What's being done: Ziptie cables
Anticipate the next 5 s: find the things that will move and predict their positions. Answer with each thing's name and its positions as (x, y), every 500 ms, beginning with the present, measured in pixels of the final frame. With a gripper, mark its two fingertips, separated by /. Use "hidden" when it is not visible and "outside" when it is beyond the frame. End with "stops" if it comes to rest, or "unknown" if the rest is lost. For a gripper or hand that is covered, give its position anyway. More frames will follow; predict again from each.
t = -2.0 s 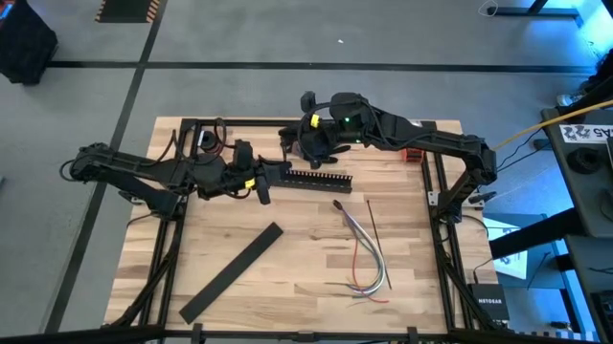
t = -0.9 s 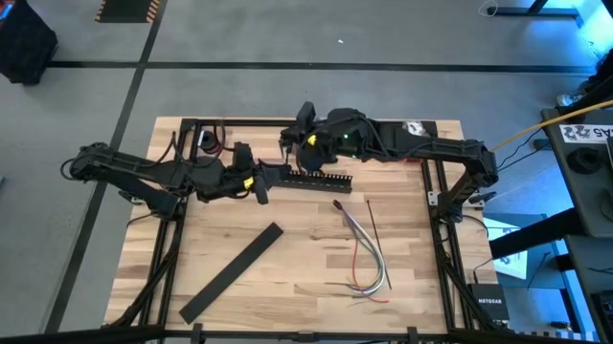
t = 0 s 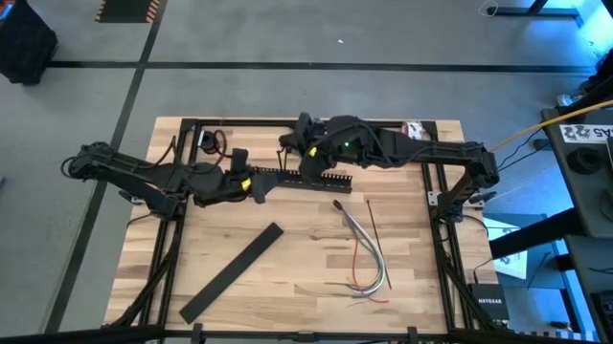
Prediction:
black zip tie: (283, 171) (283, 171) (284, 172) (286, 176) (287, 178) (288, 190) (287, 175) (291, 168) (291, 169) (293, 171) (295, 173)
robot's left gripper: (288, 174)/(288, 174) (286, 174)/(286, 174) (280, 184)/(280, 184) (283, 188)/(283, 188) (281, 186)/(281, 188) (275, 189)/(276, 190) (276, 195)/(274, 202) (291, 192)/(289, 198) (300, 201)/(297, 206) stops
robot's right gripper: (280, 140)/(280, 140) (285, 153)/(285, 153) (292, 172)/(292, 172) (285, 175)/(285, 175) (285, 173)/(285, 173) (285, 171)/(285, 171) (282, 149)/(282, 149) (285, 145)/(285, 145) (283, 146)/(283, 146) (284, 148)/(284, 148) (287, 152)/(287, 152)

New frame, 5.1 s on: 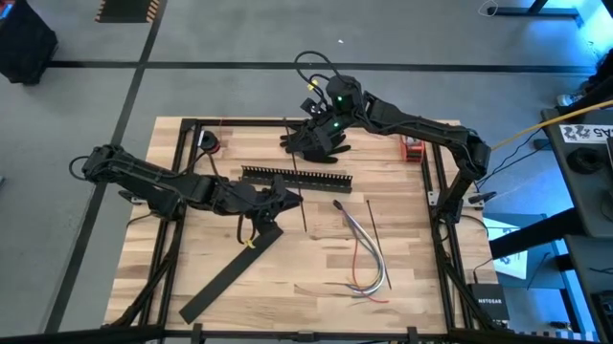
black zip tie: (296, 174) (293, 172) (291, 169) (289, 166) (285, 163) (281, 161) (280, 159) stops
robot's left gripper: (302, 200)/(299, 204) (306, 211)/(303, 215) (304, 211)/(304, 212) (295, 189)/(295, 189) (284, 160)/(284, 160) (288, 166)/(288, 166) (287, 163)/(287, 163) stops
robot's right gripper: (286, 151)/(286, 151) (285, 146)/(284, 146) (285, 147)/(285, 147) (282, 139)/(282, 139) (276, 135)/(276, 135) stops

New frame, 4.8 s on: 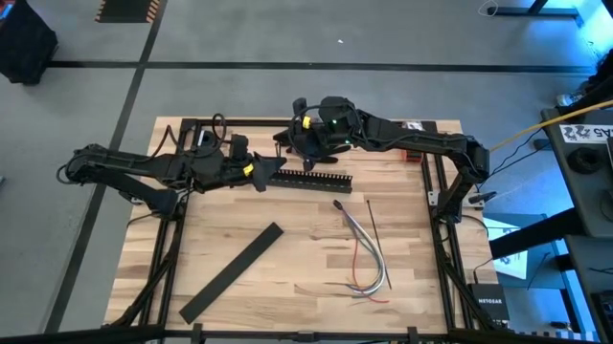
black zip tie: (278, 156) (278, 156) (276, 156) (274, 159) (279, 163) (284, 178) (293, 207) (297, 214) (296, 209) (297, 209) (293, 206)
robot's left gripper: (286, 160)/(286, 160) (286, 158)/(286, 158) (279, 160)/(279, 160) (279, 159)/(279, 159) (278, 161)/(278, 161) (270, 176)/(270, 176) (273, 193)/(273, 193) (274, 195)/(274, 195) stops
robot's right gripper: (274, 137)/(274, 137) (273, 139)/(273, 139) (273, 138)/(273, 138) (270, 144)/(270, 143) (273, 141)/(273, 141) (286, 173)/(286, 173) (289, 198)/(289, 198) (291, 189)/(293, 181) (295, 203)/(296, 194) (288, 198)/(291, 190) (284, 191)/(286, 185)

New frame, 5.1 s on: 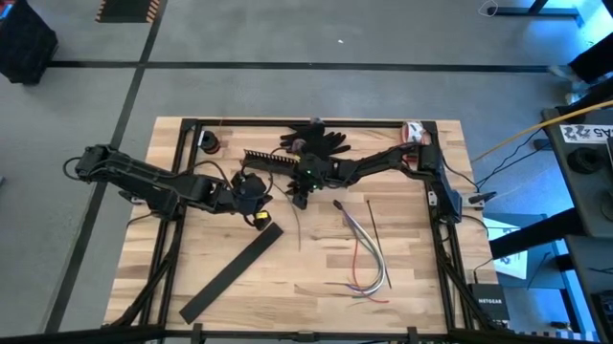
black zip tie: (292, 205) (291, 204) (292, 204) (293, 205) (296, 205) (299, 204) (303, 190) (296, 150) (299, 134) (301, 128) (298, 135)
robot's left gripper: (271, 198)/(271, 198) (270, 194)/(273, 198) (269, 195)/(272, 200) (269, 195)/(272, 200) (269, 195)/(272, 200) (269, 195)/(272, 200) (265, 179)/(268, 184) (258, 150)/(260, 155) (280, 144)/(282, 151) (285, 130)/(288, 136) (293, 132)/(295, 138)
robot's right gripper: (287, 192)/(288, 187) (292, 205)/(294, 197) (281, 193)/(284, 186) (285, 195)/(288, 189) (282, 195)/(285, 188) (285, 195)/(287, 191) (283, 182)/(283, 182) (286, 122)/(286, 122) (285, 102)/(285, 102) (282, 109)/(282, 109) (278, 118)/(278, 118)

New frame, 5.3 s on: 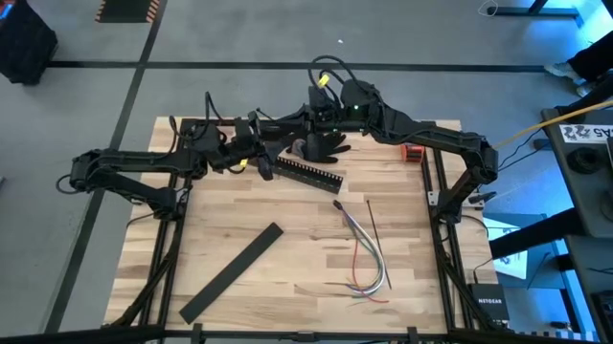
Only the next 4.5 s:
black zip tie: (296, 139) (298, 134) (296, 139) (298, 144) (296, 161) (295, 164) (294, 165) (296, 168) (301, 171) (306, 172)
robot's left gripper: (292, 130)/(294, 136) (290, 135)/(292, 141) (290, 127)/(292, 133) (294, 138)/(294, 138) (294, 154)/(294, 154) (294, 159)/(294, 159) (294, 160)/(294, 160) (293, 160)/(294, 161) (290, 167)/(290, 177) (309, 180)/(306, 184)
robot's right gripper: (276, 123)/(276, 123) (278, 118)/(278, 118) (276, 122)/(276, 122) (277, 124)/(277, 123) (285, 141)/(285, 133) (281, 147)/(280, 139) (278, 147)/(277, 141) (278, 144)/(278, 144) (289, 120)/(289, 120) (287, 128)/(287, 128)

